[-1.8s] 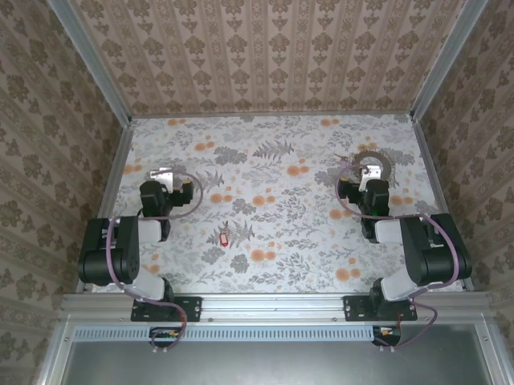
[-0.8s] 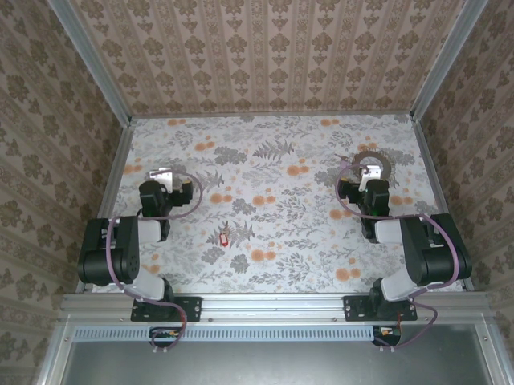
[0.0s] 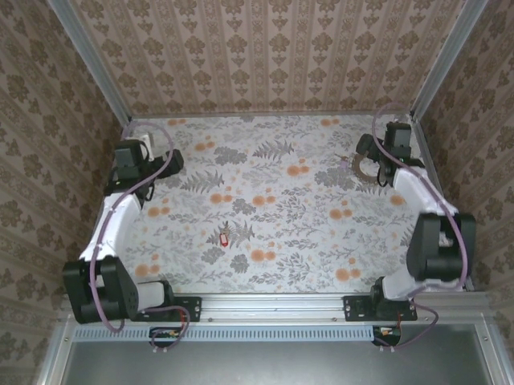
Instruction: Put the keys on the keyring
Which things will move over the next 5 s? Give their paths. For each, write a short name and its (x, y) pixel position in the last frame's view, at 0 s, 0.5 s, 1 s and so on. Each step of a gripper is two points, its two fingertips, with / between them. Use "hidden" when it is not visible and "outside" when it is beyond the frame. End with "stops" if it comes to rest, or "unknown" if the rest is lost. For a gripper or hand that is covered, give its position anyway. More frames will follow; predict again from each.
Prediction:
metal keyring disc with purple-tagged key: (371, 167) (371, 167) (357, 175) (298, 198) (281, 207) (271, 212) stops
robot's left gripper: (149, 163)/(176, 156) (170, 172)/(195, 165) (177, 172)/(201, 165) (179, 172)/(202, 163) (181, 173)/(203, 163) (190, 174)/(214, 169) (208, 179)/(232, 178) (221, 186)/(243, 186) (219, 185)/(241, 185) stops
robot's right gripper: (366, 143)/(393, 154) (350, 160)/(370, 167) (325, 173)/(345, 176) (266, 204)/(286, 202) (234, 215)/(252, 210) (271, 220)/(280, 214) (280, 230)/(287, 226) (289, 236)/(293, 228) (288, 238)/(287, 229) (284, 230)/(284, 222) (286, 234)/(285, 226)

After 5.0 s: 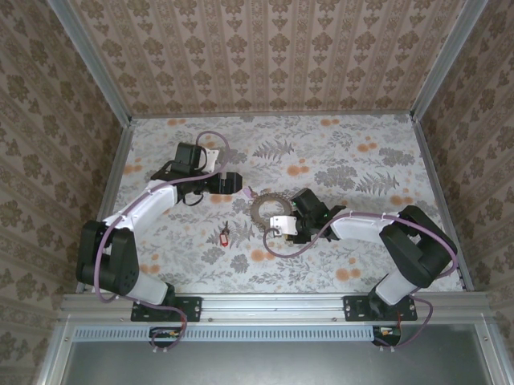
metal keyring disc with purple-tagged key: (271, 212) (274, 216) (276, 220) (279, 225) (277, 227) (273, 225) (270, 223) (272, 219) (275, 216) (276, 222) (278, 223)
robot's left gripper: (218, 182)/(240, 183) (217, 180)/(240, 182) (225, 174)/(243, 185) (256, 190)/(257, 205) (267, 208)/(267, 217) (269, 209)/(269, 216) (268, 212)/(268, 212) (271, 207)/(271, 207) (273, 207)/(273, 208) (275, 210)/(275, 210) (277, 209)/(277, 210)
robot's right gripper: (286, 234)/(285, 226) (282, 226)/(282, 224) (283, 212)/(283, 211) (283, 210)/(283, 210) (277, 213)/(277, 213) (274, 213)/(274, 212) (272, 214)/(273, 211) (278, 218)/(279, 209) (279, 214)/(281, 206) stops

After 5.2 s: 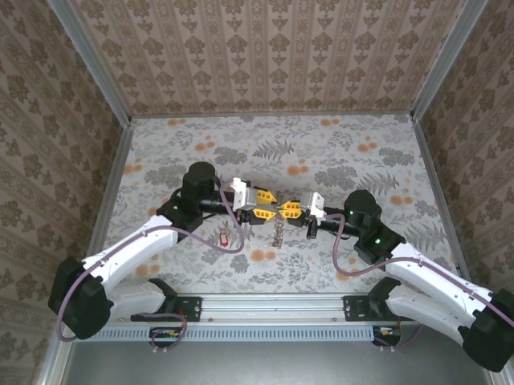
metal keyring disc with purple-tagged key: (279, 222) (276, 221) (274, 219) (272, 219) (272, 222) (274, 217) (275, 213) (276, 219) (272, 224) (271, 224) (275, 221)
robot's left gripper: (276, 204)/(276, 214) (269, 201)/(269, 213) (270, 199)/(270, 208) (273, 203)/(273, 206) (274, 205)/(274, 205) (276, 193)/(276, 193) (272, 192)/(272, 203) (269, 203)/(269, 208) (273, 207)/(272, 213) (273, 210)/(273, 210) (276, 205)/(276, 205)
robot's right gripper: (279, 210)/(279, 210) (276, 205)/(276, 205) (274, 205)/(274, 204) (273, 206)/(273, 205) (274, 209)/(275, 204) (276, 199)/(277, 194) (276, 199)/(277, 198) (276, 210)/(276, 209) (276, 212)/(276, 211) (277, 212)/(277, 209) (280, 211)/(282, 203)

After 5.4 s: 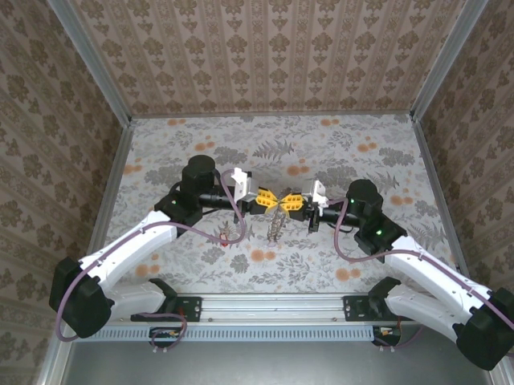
robot's left gripper: (277, 203)/(277, 204) (274, 205)/(274, 208) (273, 204)/(273, 210) (274, 206)/(274, 213) (277, 209)/(277, 216) (276, 211)/(276, 213) (276, 211)/(276, 211) (276, 212)/(276, 212) (278, 209)/(278, 209) (280, 209)/(280, 209) (282, 206)/(282, 206)
robot's right gripper: (280, 205)/(280, 204) (279, 205)/(279, 204) (277, 207)/(277, 206) (281, 210)/(281, 209) (280, 211)/(280, 210) (279, 211)/(279, 210) (278, 210)/(278, 209) (285, 214)/(287, 203) (282, 212)/(283, 206) (281, 212)/(282, 206) (283, 207)/(283, 205)

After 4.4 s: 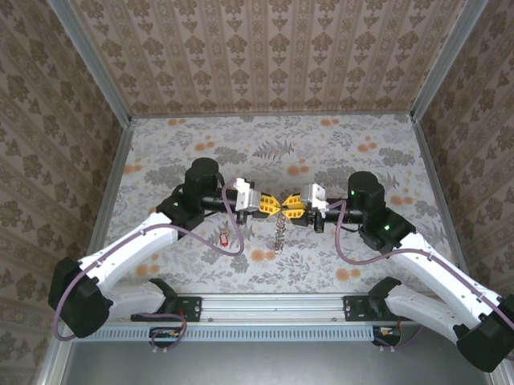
metal keyring disc with purple-tagged key: (280, 224) (281, 222) (283, 221) (284, 218) (285, 217) (289, 216) (289, 220) (287, 228) (284, 233) stops
robot's left gripper: (280, 209)/(280, 209) (282, 207)/(282, 207) (281, 205)/(280, 210) (284, 205)/(284, 206) (287, 201)/(287, 201) (288, 200)/(288, 201) (277, 193)/(277, 208) (219, 187)/(238, 197) (208, 230)/(222, 227) (220, 229)/(231, 226) (222, 225)/(231, 222)
robot's right gripper: (281, 212)/(282, 206) (283, 207)/(283, 206) (287, 208)/(287, 207) (288, 207)/(288, 206) (290, 206)/(291, 199) (289, 203)/(290, 200) (287, 211)/(287, 210) (289, 222)/(289, 221) (287, 223)/(286, 222) stops

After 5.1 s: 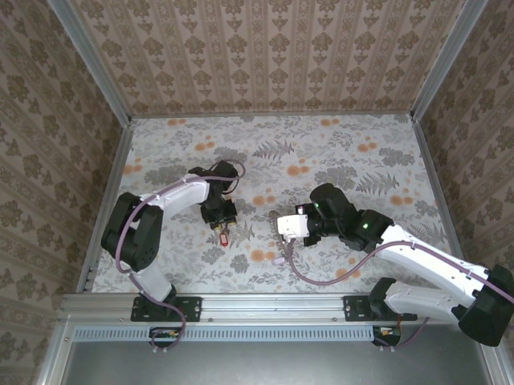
key with red tag: (224, 235) (224, 235) (224, 235) (223, 236) (223, 236) (223, 235) (223, 235) hidden hidden hidden (239, 223)
robot's left gripper: (221, 227)/(230, 224) (218, 232)/(226, 229) (221, 232)/(227, 230) (220, 232)/(224, 230) (218, 231)/(225, 229) (222, 234)/(225, 233) (225, 230)/(225, 230) (235, 217)/(235, 217) (240, 222)/(240, 222) (239, 229)/(239, 229) (233, 225)/(241, 228)

